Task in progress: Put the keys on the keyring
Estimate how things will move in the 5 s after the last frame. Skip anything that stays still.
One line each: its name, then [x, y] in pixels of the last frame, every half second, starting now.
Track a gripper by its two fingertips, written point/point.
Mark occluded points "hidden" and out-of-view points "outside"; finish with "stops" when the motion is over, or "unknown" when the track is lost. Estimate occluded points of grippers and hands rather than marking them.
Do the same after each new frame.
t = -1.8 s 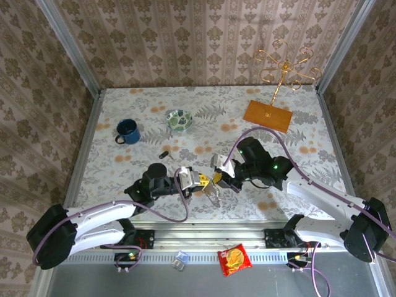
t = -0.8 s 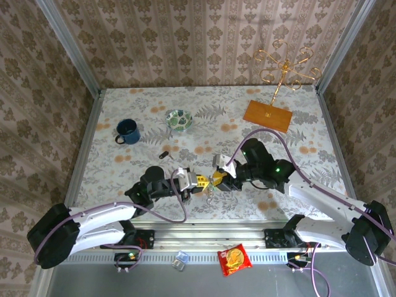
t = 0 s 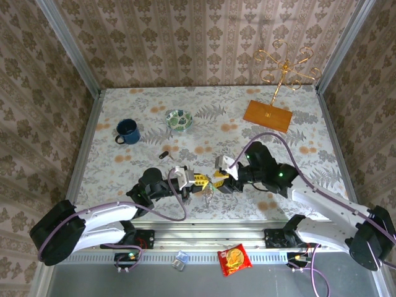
large metal keyring plate with small rings: [208, 192] [207, 191] [209, 192] [211, 190] [212, 189] [208, 187] [181, 187] [199, 184] stops
robot's left gripper: [208, 180]/[208, 180] [207, 179]/[207, 179] [207, 178]/[207, 178] [206, 179]/[206, 180] [194, 162]/[201, 175] [155, 145]/[170, 151] [138, 147]/[154, 148] [149, 150]/[164, 152] [154, 148]/[169, 151] [165, 150]/[178, 152] [170, 154]/[182, 155]
robot's right gripper: [214, 185]/[215, 176] [211, 188]/[212, 179] [210, 179]/[210, 179] [212, 176]/[213, 176] [216, 176]/[216, 175] [199, 175]/[199, 174] [189, 173]/[189, 173] [219, 175]/[219, 174] [224, 175]/[227, 167] [222, 181]/[228, 180] [223, 195]/[228, 195]

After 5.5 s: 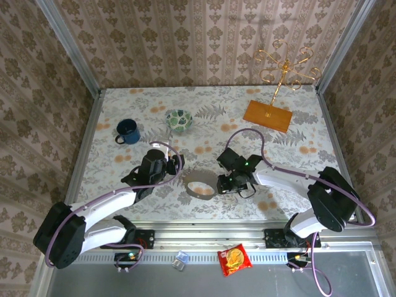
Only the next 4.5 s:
robot's left gripper: [170, 154]/[181, 155] [171, 155]/[182, 156] [171, 155]/[182, 156] [171, 155]/[182, 156] [171, 155]/[182, 156] [171, 155]/[181, 156] [169, 153]/[180, 155] [176, 145]/[184, 151] [195, 162]/[197, 167] [203, 170]/[204, 176]
robot's right gripper: [221, 191]/[227, 190] [220, 193]/[225, 192] [220, 192]/[221, 192] [224, 191]/[224, 191] [222, 192]/[223, 192] [222, 193]/[223, 192] [218, 179]/[218, 178] [213, 165]/[213, 164] [208, 167]/[208, 167] [207, 171]/[207, 170]

